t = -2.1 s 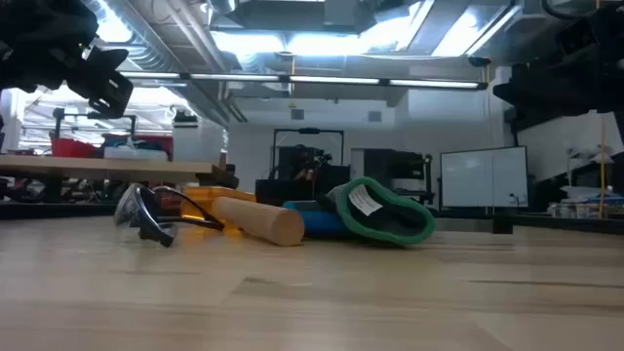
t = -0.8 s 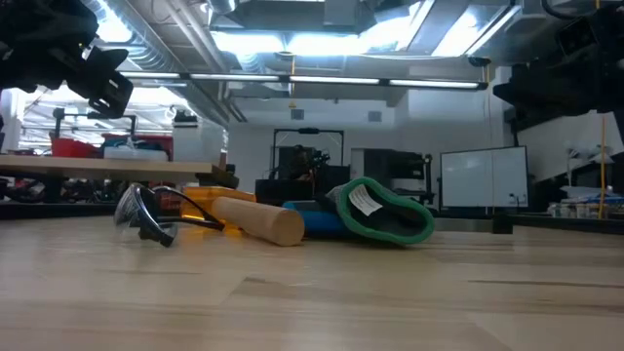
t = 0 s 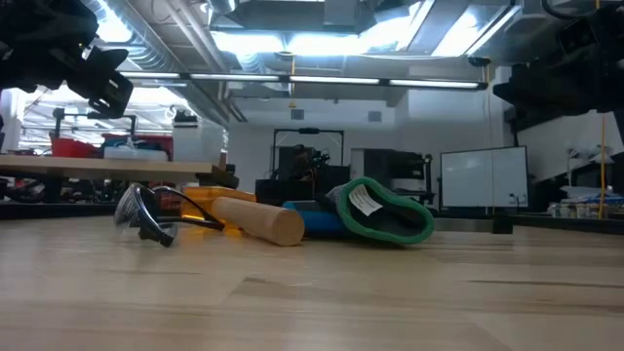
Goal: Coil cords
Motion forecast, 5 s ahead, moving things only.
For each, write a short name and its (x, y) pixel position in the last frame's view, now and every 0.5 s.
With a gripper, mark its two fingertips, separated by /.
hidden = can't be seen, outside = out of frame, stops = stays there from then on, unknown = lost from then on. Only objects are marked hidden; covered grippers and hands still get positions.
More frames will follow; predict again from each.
robot's left gripper: (122, 57)/(95, 34) (166, 78)/(156, 65) outside (175, 58)/(171, 37) (209, 81)/(212, 60) (241, 121)/(253, 103) (245, 168)/(262, 151) (261, 174)/(279, 157) (262, 190)/(280, 175) (258, 190)/(277, 174) (276, 149)/(289, 130)
robot's right gripper: (518, 83)/(502, 92) (516, 33)/(501, 51) (517, 15)/(502, 36) (502, 37)/(492, 56) (498, 52)/(490, 70) (496, 69)/(489, 86) (498, 86)/(491, 104) (498, 85)/(491, 102) (498, 85)/(491, 102) (501, 94)/(494, 111) (506, 91)/(497, 109)

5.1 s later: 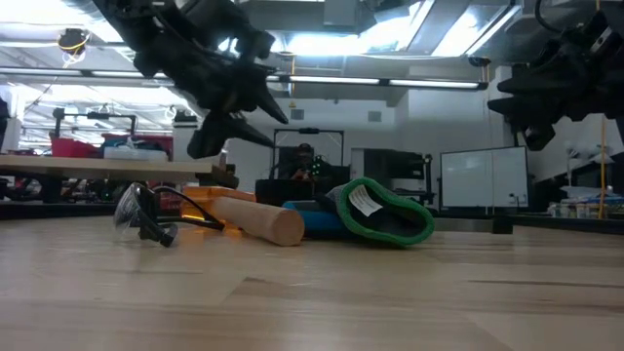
wooden mallet with orange head: (240, 214) (240, 214) (240, 214) (240, 214) (240, 214) (239, 214) (227, 212) (175, 201) (153, 195) (182, 200) (174, 206)
clear safety glasses: (160, 214) (160, 214) (160, 214) (160, 214) (160, 214) (160, 214) (155, 214) (131, 214) stops
flat metal bar with black end: (466, 225) (466, 225) (466, 225) (466, 225) (466, 225) (469, 226) (478, 227) (499, 229) stops
robot's left gripper: (271, 146)/(282, 125) (262, 145)/(257, 129) (234, 177)/(223, 175) (244, 160)/(233, 164) (242, 165)/(225, 170) (235, 207)/(213, 214) (206, 221)/(190, 226) (161, 204)/(146, 206) (138, 198)/(127, 199) (167, 204)/(159, 208) (156, 199)/(138, 206)

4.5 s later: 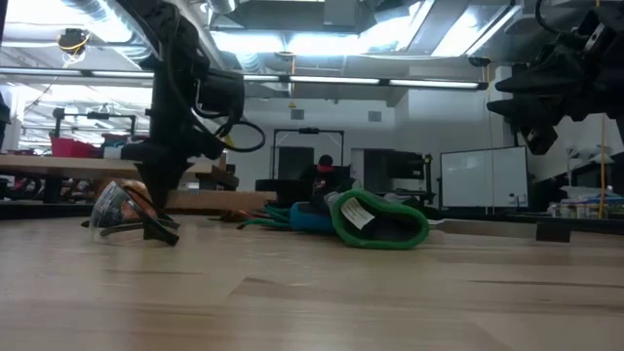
wooden mallet with orange head: (182, 200) (174, 206) (170, 207) stops
black spool of green cord: (285, 203) (285, 203) (285, 203) (285, 203) (285, 203) (285, 203) (286, 203) (286, 203) (286, 203) (294, 173) (307, 122)
robot's left gripper: (167, 204)/(159, 208) (156, 199)/(138, 206) (156, 193)/(140, 200) (212, 175)/(204, 178) (275, 162)/(261, 170) (276, 192)/(264, 201) (279, 193)/(271, 199) (280, 196)/(266, 205) (288, 204)/(274, 220) (285, 199)/(284, 200) (295, 111)/(295, 111)

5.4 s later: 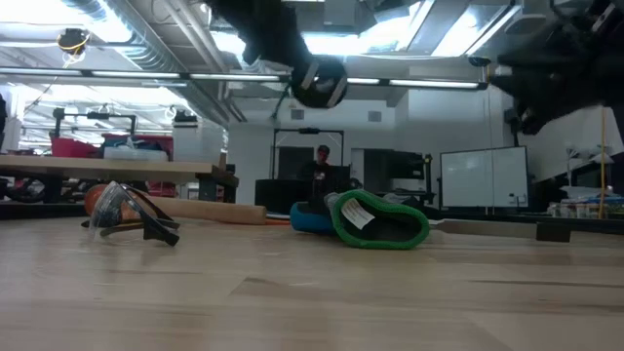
black spool of green cord: (318, 82) (360, 71) (403, 59) (407, 57) (408, 53) (402, 62) (394, 74) (388, 84) (385, 85) (382, 86) (383, 91)
robot's left gripper: (319, 72)/(320, 72) (364, 35)/(364, 34) (397, 50)/(397, 50) (401, 48)/(401, 47) (401, 44)/(401, 44) (400, 48)/(400, 45) (380, 49)/(385, 42) (339, 87)/(345, 81) (332, 101)/(335, 98) (335, 97)/(335, 97) (347, 81)/(347, 81)
robot's right gripper: (504, 61)/(494, 80) (493, 49)/(483, 68) (469, 61)/(459, 78) (433, 50)/(422, 67) (419, 55)/(409, 72) (415, 60)/(414, 62) (406, 72)/(406, 73) (401, 86)/(401, 86) (394, 65)/(394, 65) (396, 93)/(396, 93) (397, 101)/(397, 101)

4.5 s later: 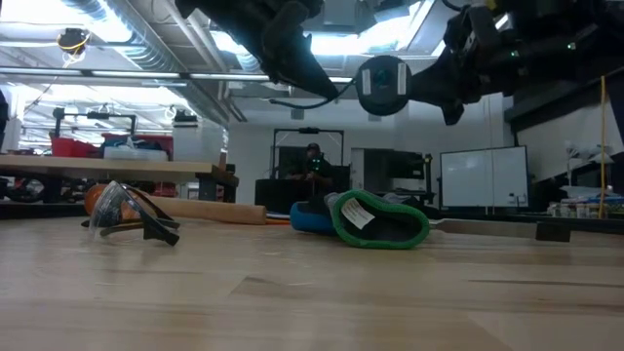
black spool of green cord: (382, 86) (383, 91) (383, 95) (383, 97) (383, 97) (383, 96) (383, 94) (383, 85) (383, 87) (387, 101) (391, 109)
robot's left gripper: (335, 97)/(335, 97) (347, 81)/(347, 81) (361, 57)/(361, 57) (337, 67)/(341, 69) (323, 74)/(331, 76) (315, 87)/(316, 95) (322, 77)/(321, 87) (329, 93)/(327, 103) (329, 98)/(329, 99) (357, 59)/(357, 59) (301, 115)/(301, 115)
robot's right gripper: (396, 93)/(396, 93) (397, 101)/(397, 101) (397, 102)/(397, 102) (398, 103)/(398, 103) (398, 103)/(398, 103) (398, 103)/(398, 103) (398, 101)/(398, 101) (397, 92)/(397, 92) (397, 94)/(397, 94) (402, 119)/(402, 119) (396, 91)/(396, 91)

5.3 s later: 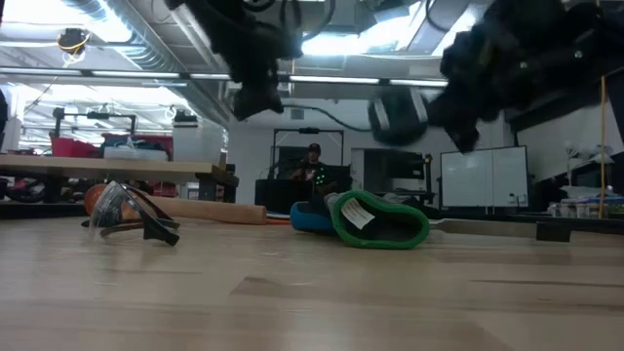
black spool of green cord: (396, 117) (408, 147) (417, 165) (422, 175) (427, 184) (411, 165) (421, 156) (439, 180) (442, 192) (443, 191) (431, 183)
robot's left gripper: (283, 110)/(283, 110) (347, 60)/(347, 60) (294, 112)/(294, 112) (242, 132)/(242, 132) (347, 56)/(347, 56) (349, 54)/(349, 54) (245, 139)/(245, 139) (272, 115)/(272, 115) (325, 45)/(325, 45) outside outside
robot's right gripper: (411, 125)/(411, 125) (441, 176)/(441, 176) (404, 136)/(404, 136) (427, 171)/(427, 171) (447, 201)/(447, 201) (423, 172)/(423, 172) (430, 137)/(430, 137) (472, 209)/(472, 209) (471, 216)/(471, 216) (470, 217)/(470, 217) (455, 207)/(455, 207)

